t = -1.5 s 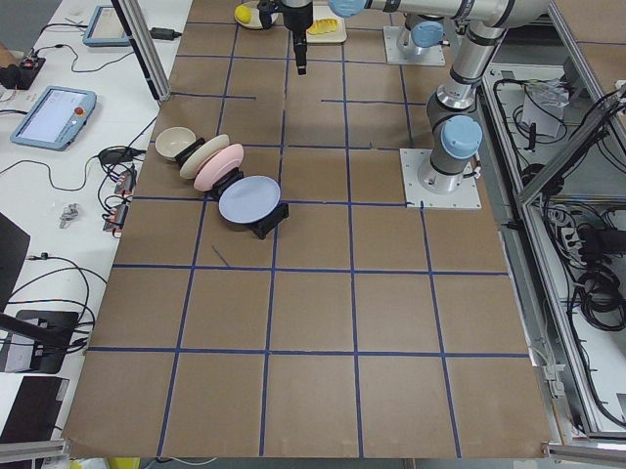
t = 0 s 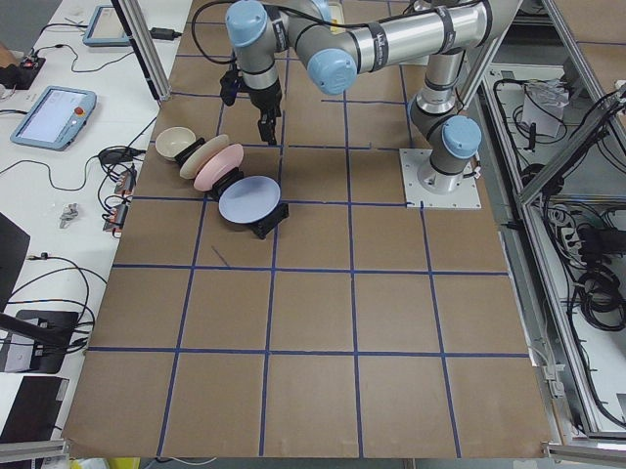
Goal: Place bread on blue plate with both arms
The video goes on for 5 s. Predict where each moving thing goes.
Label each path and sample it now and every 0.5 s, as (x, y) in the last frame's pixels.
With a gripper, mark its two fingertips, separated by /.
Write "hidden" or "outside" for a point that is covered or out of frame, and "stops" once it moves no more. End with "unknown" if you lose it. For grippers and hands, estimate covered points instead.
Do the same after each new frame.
blue plate: (249, 199) (249, 199) (249, 199) (251, 198) (254, 193) (259, 186) (284, 155) (293, 132) (291, 115) (290, 97) (290, 90)
left gripper: (273, 145)/(266, 140) (253, 186)/(249, 178) (233, 227)/(233, 216) (230, 234)/(230, 227) (234, 229)/(234, 223) (238, 221)/(238, 216) (263, 185)/(263, 180) (272, 156)/(272, 151) (271, 133)/(271, 128) (270, 110)/(270, 106) (270, 99)/(270, 95)

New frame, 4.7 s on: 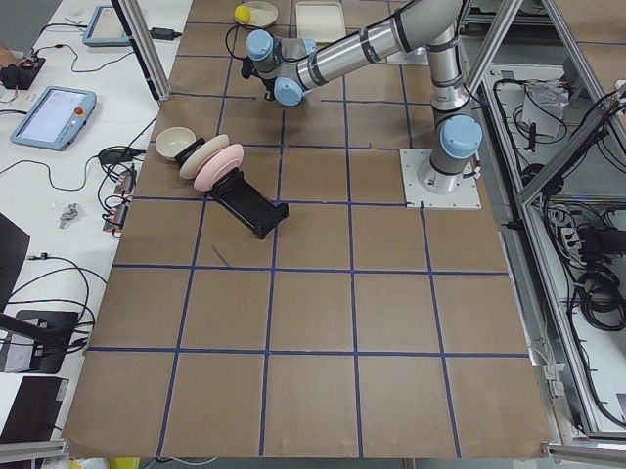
yellow bread loaf: hidden hidden hidden (276, 70) (279, 79) (282, 84) (284, 89) (287, 94) stops
left gripper: (270, 99)/(270, 95) (271, 100)/(270, 95) (272, 101)/(269, 96) (273, 102)/(269, 97) (289, 87)/(288, 82) (292, 85)/(291, 80) stops

